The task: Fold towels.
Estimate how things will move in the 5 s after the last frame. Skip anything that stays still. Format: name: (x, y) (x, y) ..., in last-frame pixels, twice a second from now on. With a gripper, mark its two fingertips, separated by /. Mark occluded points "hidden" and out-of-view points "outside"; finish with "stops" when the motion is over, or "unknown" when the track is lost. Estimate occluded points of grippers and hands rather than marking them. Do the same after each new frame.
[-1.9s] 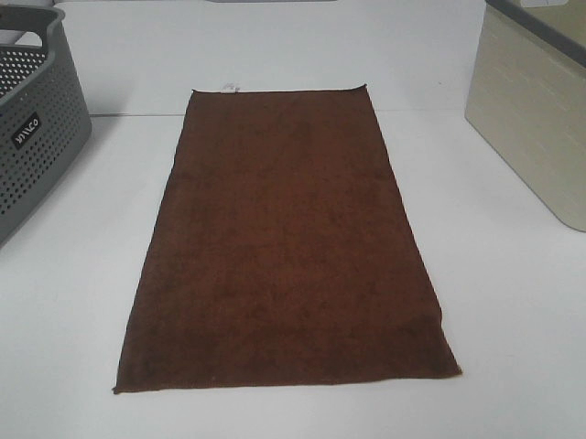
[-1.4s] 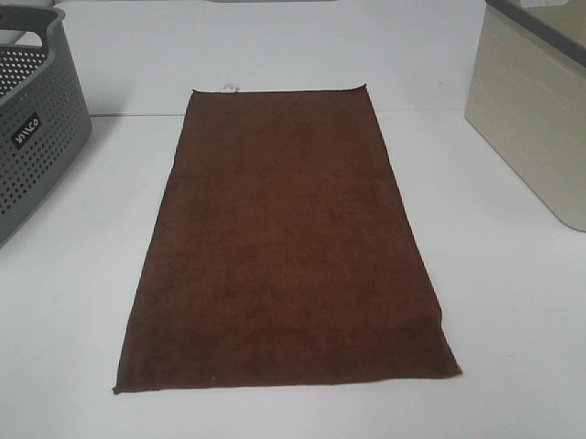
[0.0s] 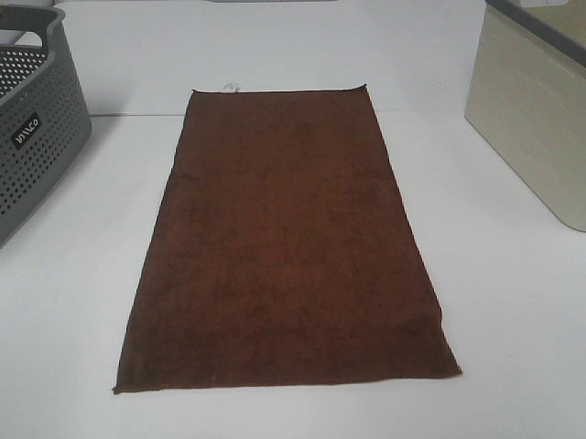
brown towel: (285, 251) (285, 251) (285, 251) (285, 251) (285, 251) (285, 251) (285, 251) (285, 251) (283, 261) (280, 276) (277, 291)
left gripper: outside outside outside outside (9, 248)/(0, 274) (66, 274)/(28, 300) (124, 300)/(76, 326) (158, 306)/(122, 330) (158, 330)/(133, 349) (140, 363)/(125, 376) (123, 396)/(118, 403)
right gripper: outside outside outside outside (534, 290)/(584, 311) (485, 296)/(551, 316) (433, 310)/(500, 333) (391, 318)/(450, 334) (391, 341)/(435, 352) (412, 371)/(437, 380) (432, 400)/(438, 408)

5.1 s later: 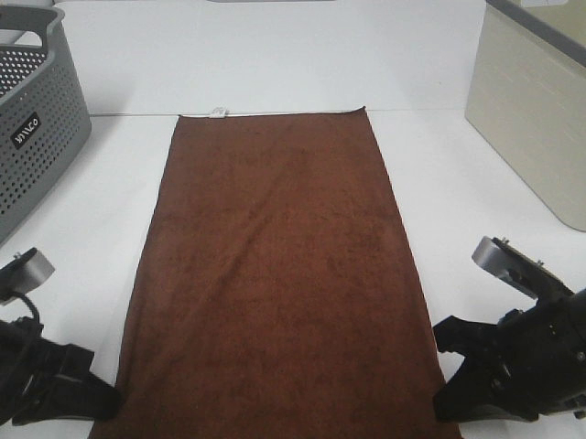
brown towel: (277, 293) (274, 290) (273, 246) (271, 194) (269, 174) (272, 165) (273, 169) stops
left gripper: (121, 401)/(117, 407) (125, 355)/(122, 363) (139, 251)/(135, 258) (154, 137)/(150, 143) (165, 103)/(161, 110) (174, 98)/(171, 104) (191, 105)/(176, 115) (212, 114)/(172, 134) (193, 136)/(149, 163) (180, 184)/(133, 212) (190, 185)/(145, 208)
right gripper: (435, 404)/(439, 412) (427, 359)/(431, 366) (406, 256)/(409, 262) (381, 143)/(384, 148) (367, 100)/(370, 106) (363, 95)/(366, 100) (357, 105)/(374, 110) (349, 116)/(394, 125) (362, 141)/(409, 156) (376, 162)/(424, 178) (367, 176)/(414, 193)

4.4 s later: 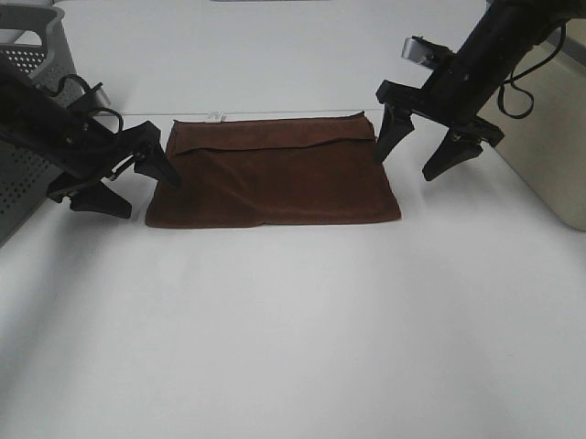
brown towel: (273, 173) (273, 173) (273, 173) (274, 174) (272, 179) (270, 193) (267, 207) (264, 215) (260, 212) stops
left gripper: (179, 184)/(130, 212) (188, 185)/(143, 209) (199, 186)/(157, 202) (187, 197)/(171, 202) (177, 196)/(173, 200) (165, 200)/(161, 204) (153, 203)/(149, 208) (149, 200)/(138, 207) (158, 184)/(128, 197) (169, 181)/(123, 198) (173, 194)/(136, 207)
right gripper: (377, 159)/(426, 176) (369, 173)/(416, 190) (358, 186)/(402, 201) (366, 191)/(387, 197) (377, 197)/(381, 200) (385, 200)/(389, 205) (393, 204)/(397, 209) (391, 202)/(401, 209) (370, 188)/(399, 203) (356, 179)/(401, 198) (353, 177)/(404, 198)

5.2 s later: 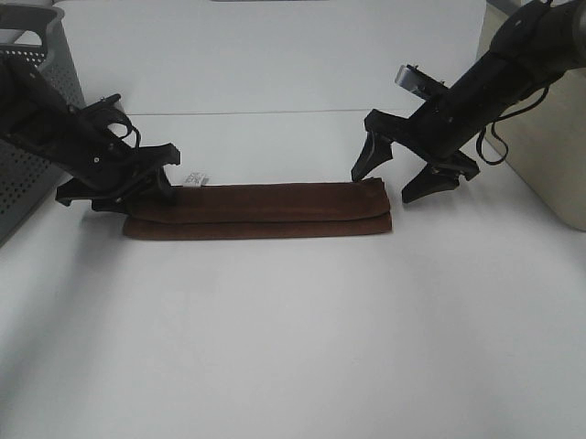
brown towel: (258, 210) (246, 210) (214, 200) (245, 202) (259, 205) (262, 207) (266, 209) stops
left gripper: (172, 198)/(146, 209) (153, 191)/(146, 196) (142, 148)/(136, 152) (219, 148)/(213, 153) (239, 135)/(226, 145) (209, 107)/(185, 122) (179, 78)/(144, 99) (181, 88)/(144, 108) (159, 89)/(119, 105) (103, 69)/(54, 76) outside
right gripper: (353, 177)/(404, 198) (354, 174)/(404, 195) (355, 161)/(406, 182) (356, 152)/(408, 173) (326, 142)/(375, 169) (279, 127)/(324, 166) (233, 113)/(273, 162) (252, 156)/(293, 193) (294, 168)/(343, 193) (344, 144)/(403, 159) outside

